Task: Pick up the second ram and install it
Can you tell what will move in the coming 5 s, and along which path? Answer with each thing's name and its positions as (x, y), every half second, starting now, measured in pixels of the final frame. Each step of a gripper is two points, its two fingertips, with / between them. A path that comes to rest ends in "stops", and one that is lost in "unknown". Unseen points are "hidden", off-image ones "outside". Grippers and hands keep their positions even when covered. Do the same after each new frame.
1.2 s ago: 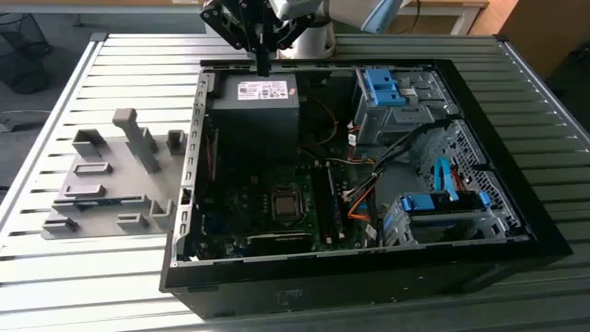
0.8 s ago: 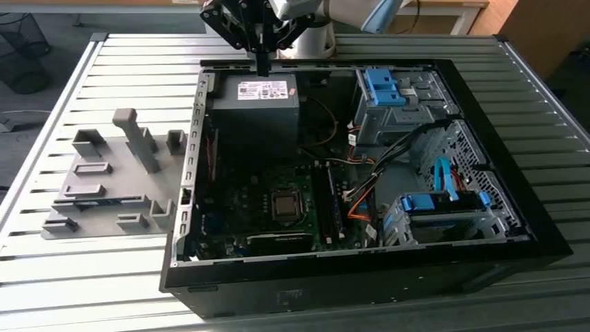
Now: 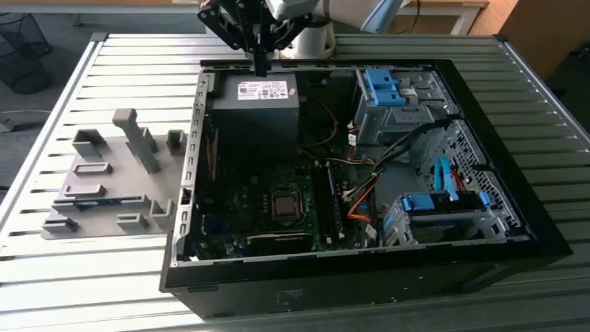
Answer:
gripper: (263, 78)/(263, 78) (260, 78)/(260, 78) (258, 78)/(258, 78) (256, 79)/(256, 79) (255, 79)/(254, 79) (253, 79)/(252, 79) (251, 79)/(251, 79) (249, 79)/(249, 79) (248, 79)/(247, 79) stops

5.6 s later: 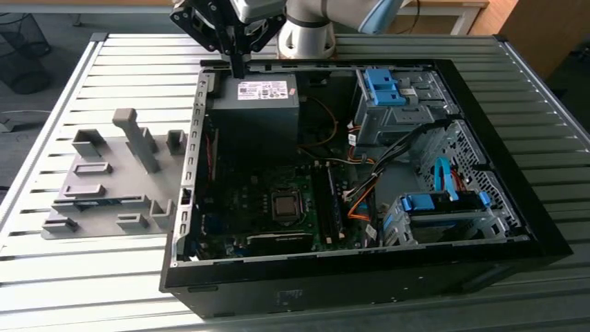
gripper: (242, 80)/(241, 80) (240, 80)/(239, 80) (238, 80)/(237, 80) (236, 80)/(235, 80) (233, 80)/(233, 80) (231, 80)/(231, 80) (229, 81)/(229, 80) (226, 81)/(226, 81) (224, 81)/(224, 81) (222, 81)/(222, 81) (220, 81)/(219, 81)

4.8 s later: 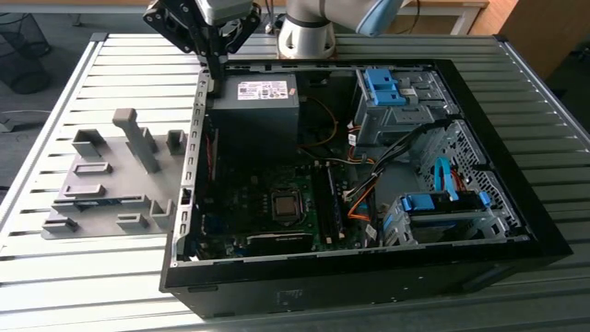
gripper: (221, 81)/(220, 81) (218, 81)/(218, 81) (216, 81)/(215, 81) (213, 81)/(213, 81) (211, 81)/(210, 81) (208, 81)/(208, 81) (206, 82)/(205, 82) (203, 82)/(203, 82) (201, 82)/(200, 82) (198, 82)/(197, 82) (194, 82)/(194, 82)

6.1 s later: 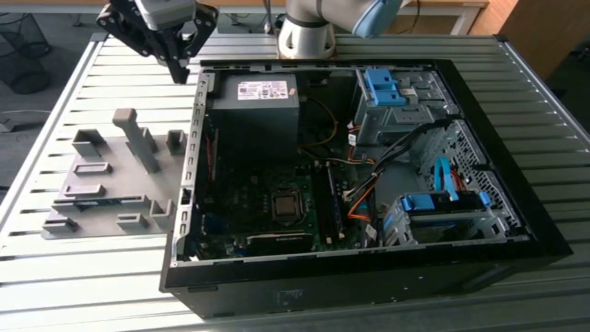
gripper: (185, 84)/(184, 84) (181, 87)/(180, 87) (175, 90)/(175, 90) (167, 91)/(167, 91) (164, 91)/(163, 91) (164, 91)/(163, 91) (163, 91)/(163, 91) (159, 91)/(159, 91) (153, 92)/(153, 92) (145, 98)/(145, 98) (136, 101)/(135, 101)

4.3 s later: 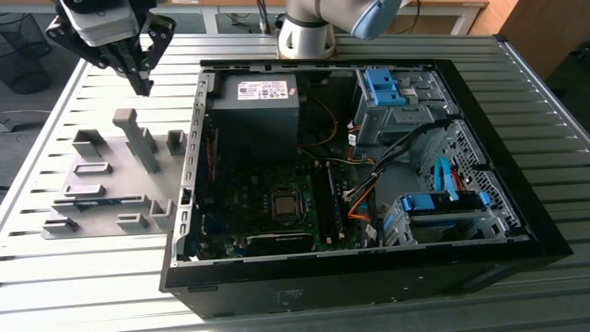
gripper: (149, 95)/(148, 95) (139, 100)/(139, 100) (133, 101)/(132, 101) (124, 101)/(124, 101) (109, 102)/(108, 102) (95, 103)/(95, 103) (84, 105)/(84, 105) (72, 108)/(71, 108) (58, 109)/(57, 109) stops

